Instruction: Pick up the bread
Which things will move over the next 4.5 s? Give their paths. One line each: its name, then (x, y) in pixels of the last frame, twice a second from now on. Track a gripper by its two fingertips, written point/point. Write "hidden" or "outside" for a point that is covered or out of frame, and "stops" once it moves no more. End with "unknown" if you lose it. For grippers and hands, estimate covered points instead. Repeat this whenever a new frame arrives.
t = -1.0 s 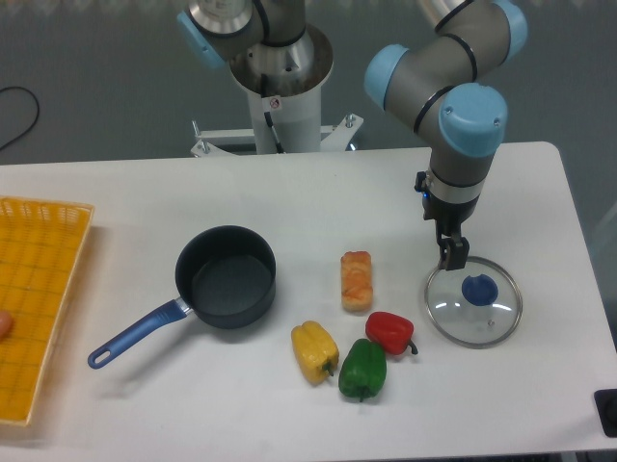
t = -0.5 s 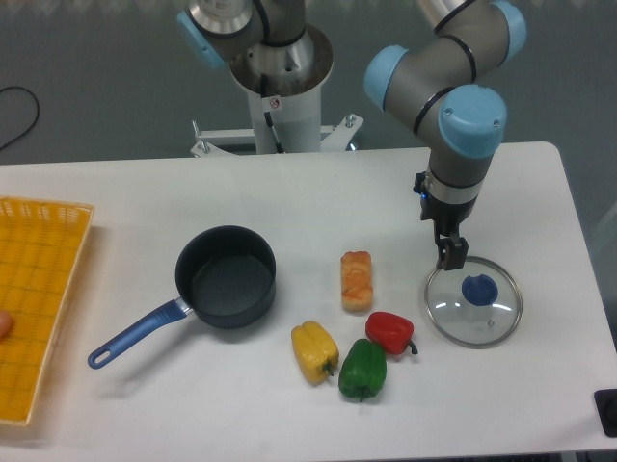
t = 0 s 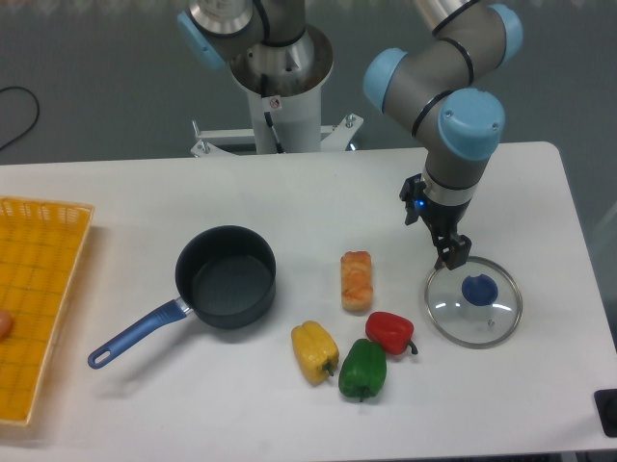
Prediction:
bread loaf: (357, 280) (357, 280) (357, 280) (357, 280) (355, 280) (355, 282) (359, 286) (378, 270) (392, 256) (401, 249)
gripper: (440, 266)/(412, 225) (427, 260)/(392, 225) (394, 269)/(355, 239) (374, 278)/(336, 249) (372, 278)/(342, 254) (364, 273)/(351, 264) (364, 272)/(358, 268) (388, 263)/(386, 260) (402, 244)/(400, 241) (416, 235)/(415, 231)

